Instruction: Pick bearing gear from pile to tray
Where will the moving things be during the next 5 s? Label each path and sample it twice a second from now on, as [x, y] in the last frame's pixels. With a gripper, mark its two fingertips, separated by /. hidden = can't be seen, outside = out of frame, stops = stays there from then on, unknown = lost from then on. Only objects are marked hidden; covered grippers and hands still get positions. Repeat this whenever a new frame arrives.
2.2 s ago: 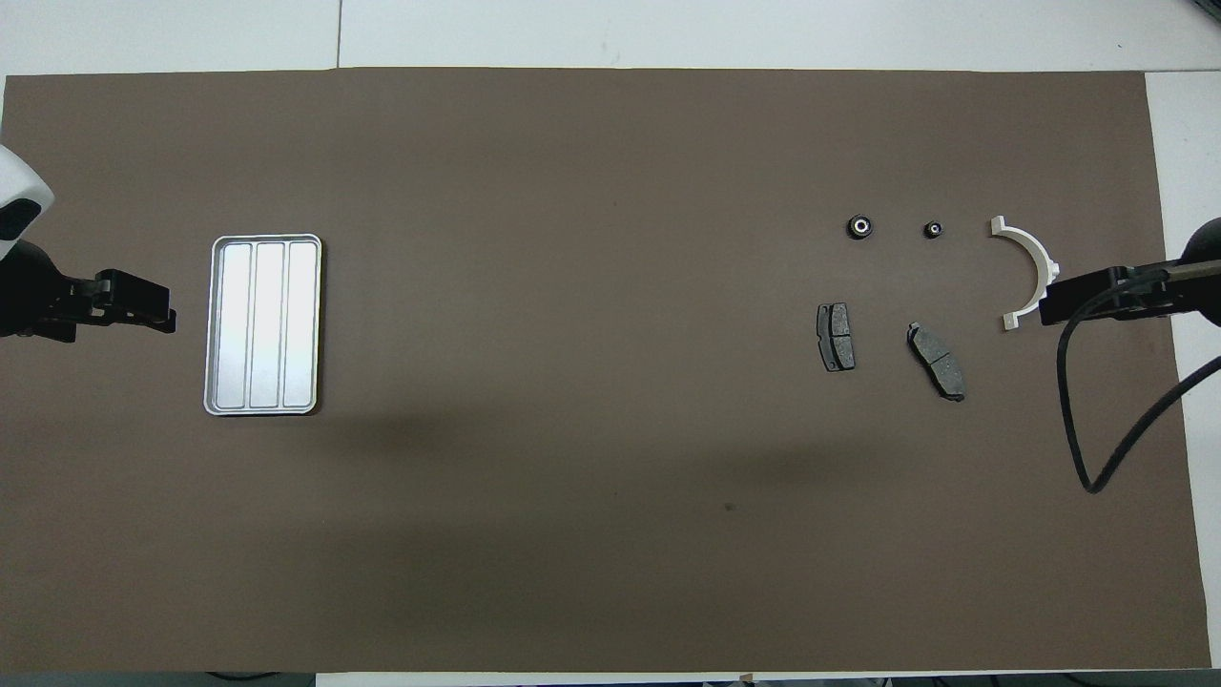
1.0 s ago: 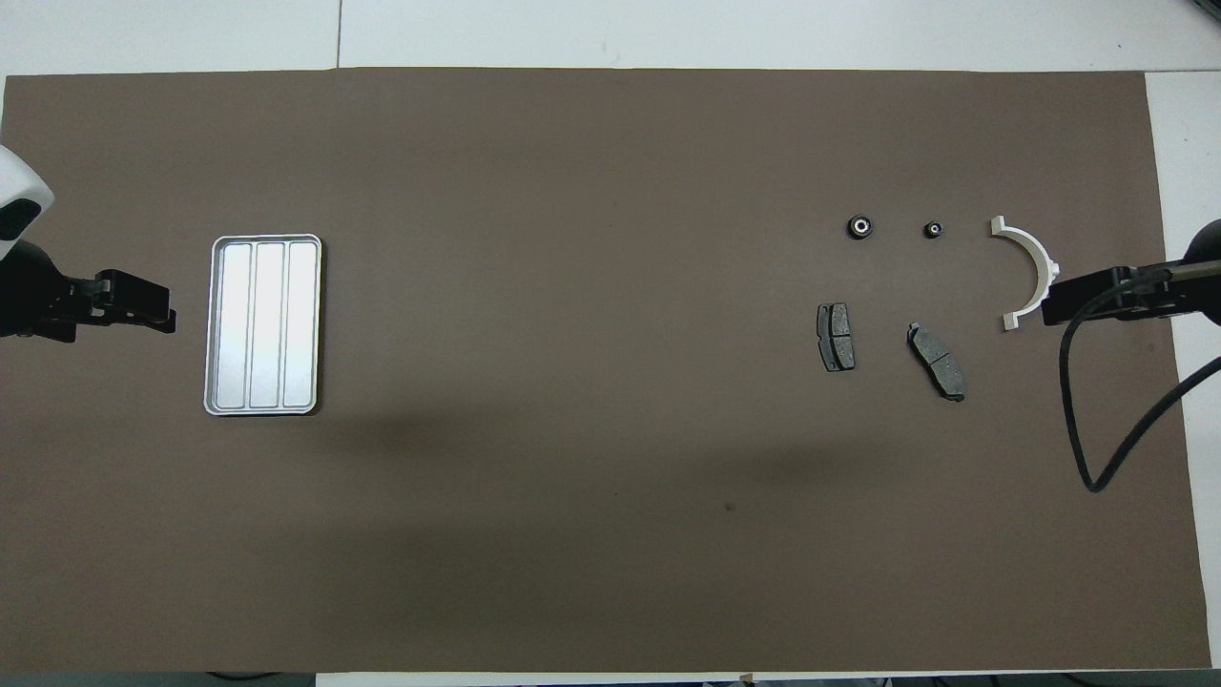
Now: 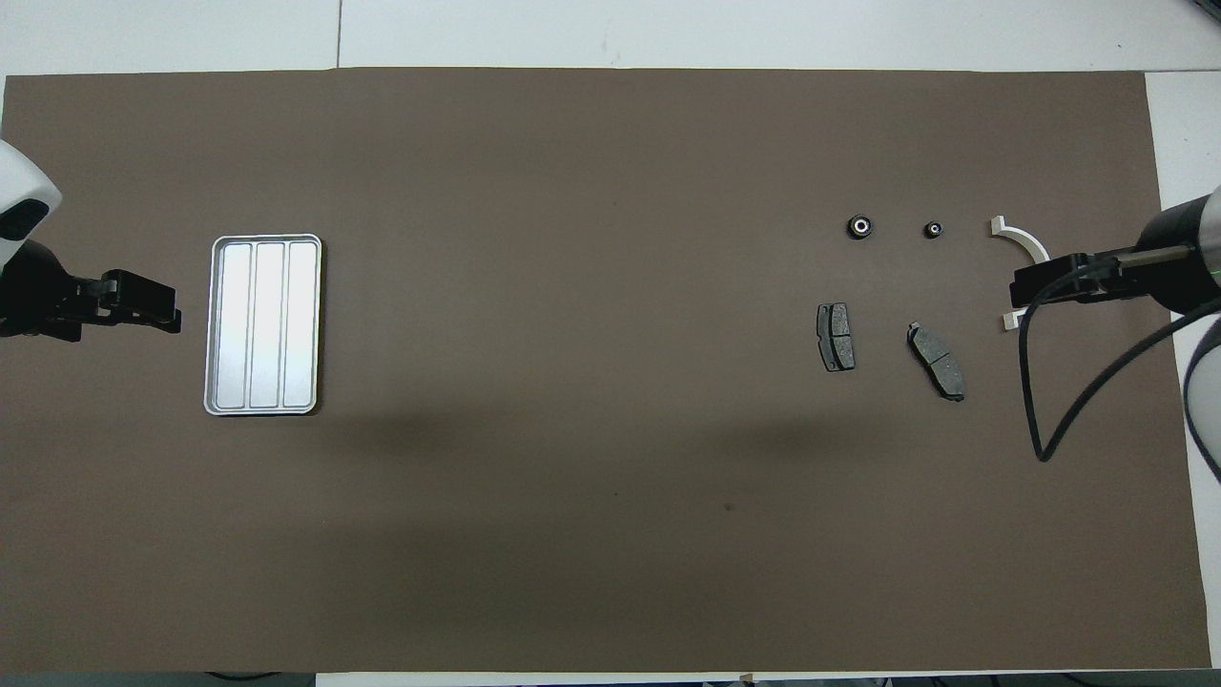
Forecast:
robot's left gripper: [173, 320]/[78, 329] [174, 321]/[79, 330] [178, 324]/[84, 334] [192, 309]/[101, 337] [236, 311]/[150, 348] [229, 309]/[144, 349] [234, 307]/[150, 348] [234, 305]/[150, 349] [229, 301]/[145, 345] [228, 299]/[145, 346] [235, 296]/[154, 348]
robot's right gripper: [1070, 269]/[978, 276] [964, 249]/[889, 257] [918, 240]/[850, 247] [903, 240]/[838, 244] [899, 228]/[834, 230] [895, 224]/[831, 224] [883, 223]/[842, 222] [875, 222]/[851, 222] [879, 232]/[854, 232] [871, 236]/[842, 237] [698, 315]/[668, 303]

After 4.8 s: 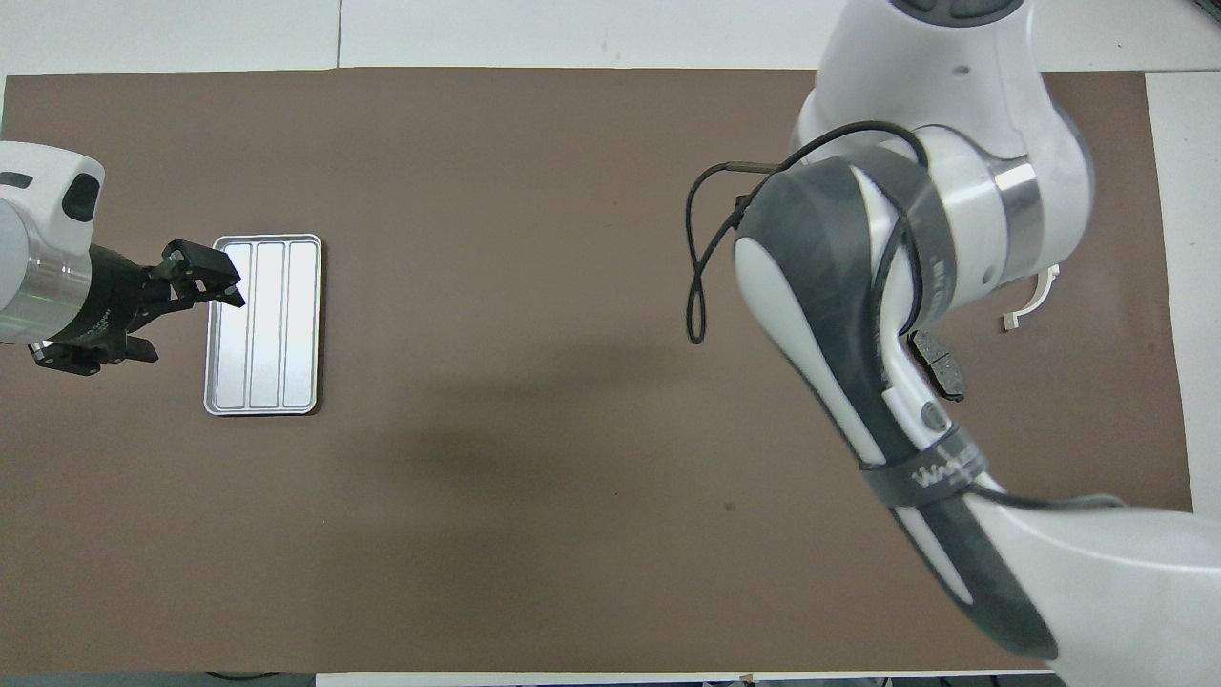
robot's left gripper: [230, 296]/[150, 347] [247, 296]/[166, 347] [243, 293]/[163, 345] [269, 284]/[195, 338] [284, 293]/[212, 346] [294, 297]/[221, 349] [425, 292]/[363, 342] [544, 326]/[489, 365] [553, 327]/[506, 362] [549, 336]/[506, 368] [545, 339]/[512, 363]
robot's right gripper: [808, 265]/[775, 260] [595, 359]/[568, 341] [538, 367]/[516, 350] [532, 354]/[513, 339] [538, 357]/[520, 342] [597, 344]/[547, 308] [803, 237]/[720, 224] [932, 215]/[858, 216] [972, 237]/[902, 234] [970, 229]/[903, 228] [959, 226]/[898, 226]

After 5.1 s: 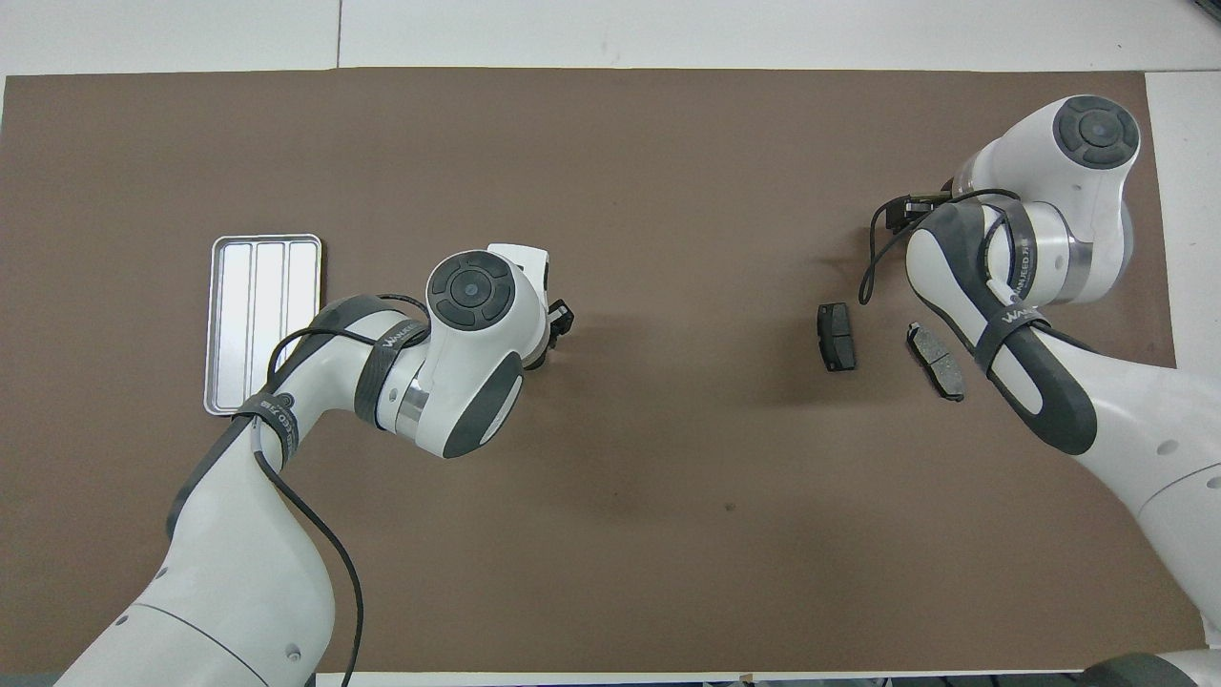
larger black bearing gear: [534, 357] hidden hidden [232, 340] [262, 359] [265, 364] [265, 365] [265, 365] [265, 365] [265, 365] hidden
robot's left gripper: [543, 340]/[517, 360] [487, 328]/[465, 341] [279, 317]/[252, 321] [252, 345]/[227, 345] [266, 353]/[241, 353] [275, 359]/[252, 360] [280, 340]/[218, 342] [276, 302]/[207, 310] [293, 297]/[224, 307] [313, 294]/[245, 310] [379, 285]/[316, 318]
robot's right gripper: [959, 226]/[898, 225] [962, 228]/[914, 226] [953, 226]/[916, 225] [940, 225]/[924, 224] [946, 229]/[928, 229] [867, 258]/[845, 253] [640, 335]/[621, 322] [566, 354]/[551, 341] [543, 355]/[531, 344] [548, 352]/[533, 339] [650, 291]/[589, 243]

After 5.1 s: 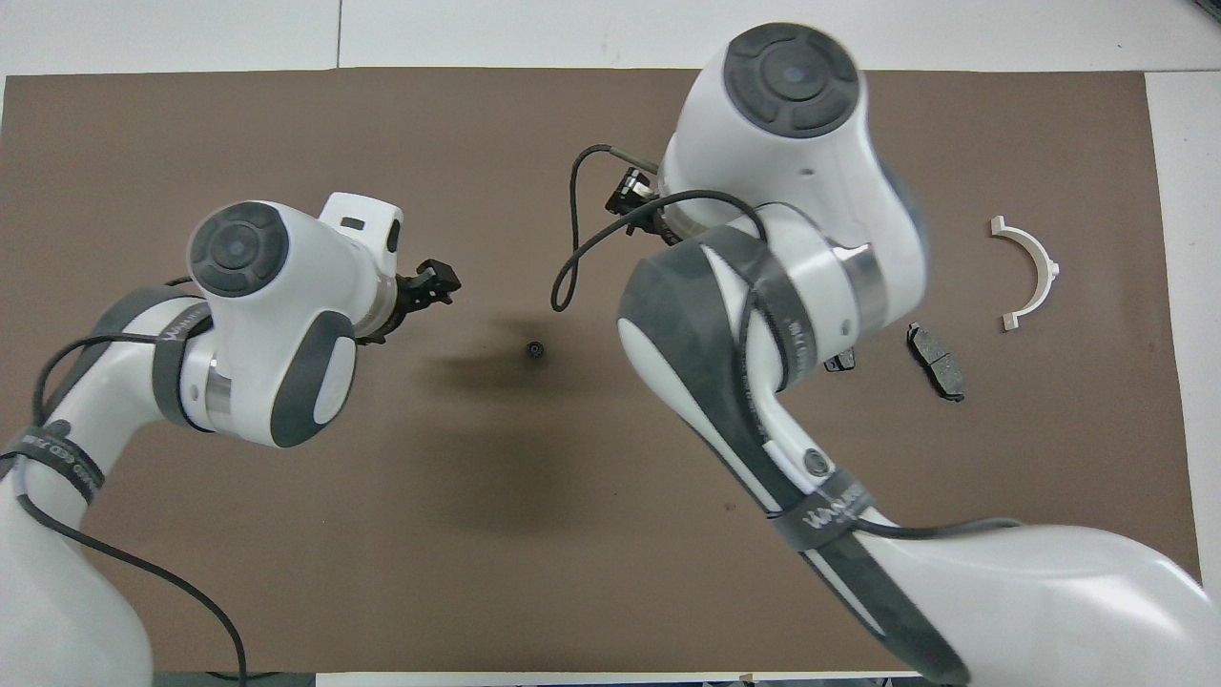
smaller black bearing gear: [534, 351] hidden hidden hidden hidden hidden [257, 292] [265, 294] stops
robot's left gripper: [436, 293]/[374, 330] [561, 341]/[508, 370] [552, 341]/[516, 361] [550, 337]/[514, 357] [538, 345]/[524, 353] [402, 299]/[386, 306] [250, 294]/[232, 295] [266, 292]/[249, 293] [269, 297]/[253, 296] [285, 296]/[238, 297] [197, 317]/[118, 320]
robot's right gripper: [706, 272]/[634, 229] [974, 211]/[881, 213] [1060, 211]/[963, 225] [1166, 311]/[1054, 325] [1188, 334]/[1077, 343] [1173, 337]/[1060, 341] [1167, 331]/[1055, 336] stops

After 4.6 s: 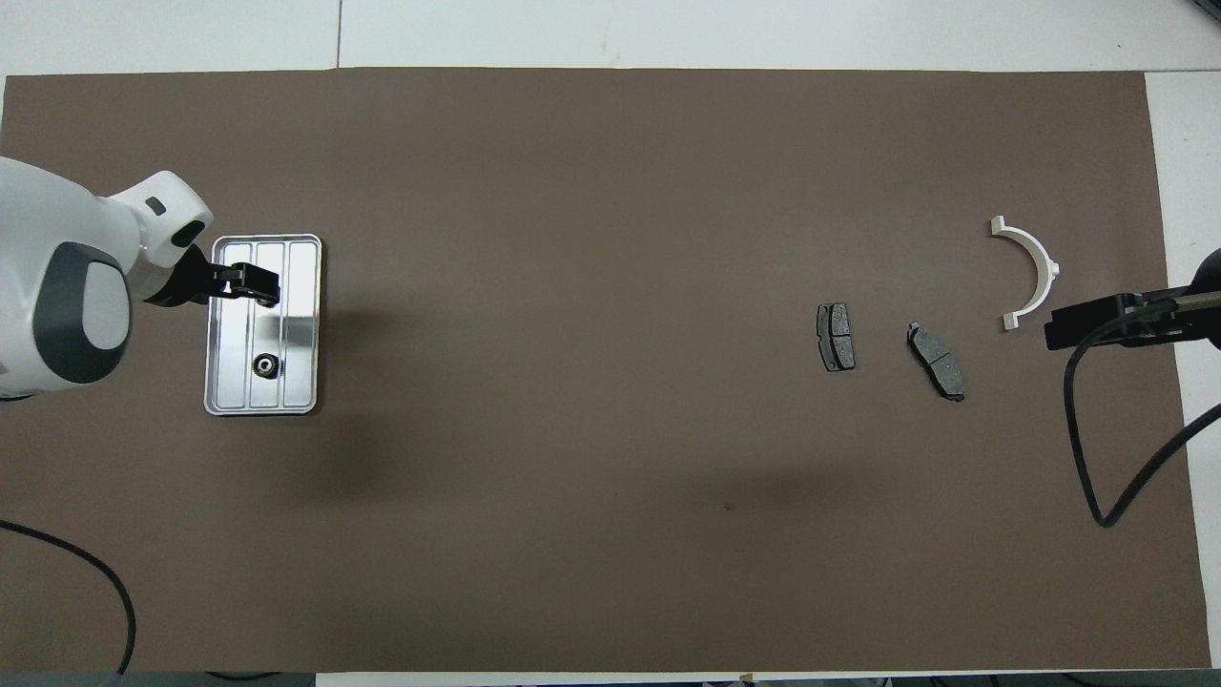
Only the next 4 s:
robot's left gripper: [271, 293]/[208, 294] [177, 323]/[94, 325] [150, 330]/[64, 335] [142, 315]/[53, 319] [138, 300]/[47, 307] [138, 311]/[47, 318] [149, 319]/[56, 327] [156, 311]/[62, 320] [155, 308]/[61, 318]

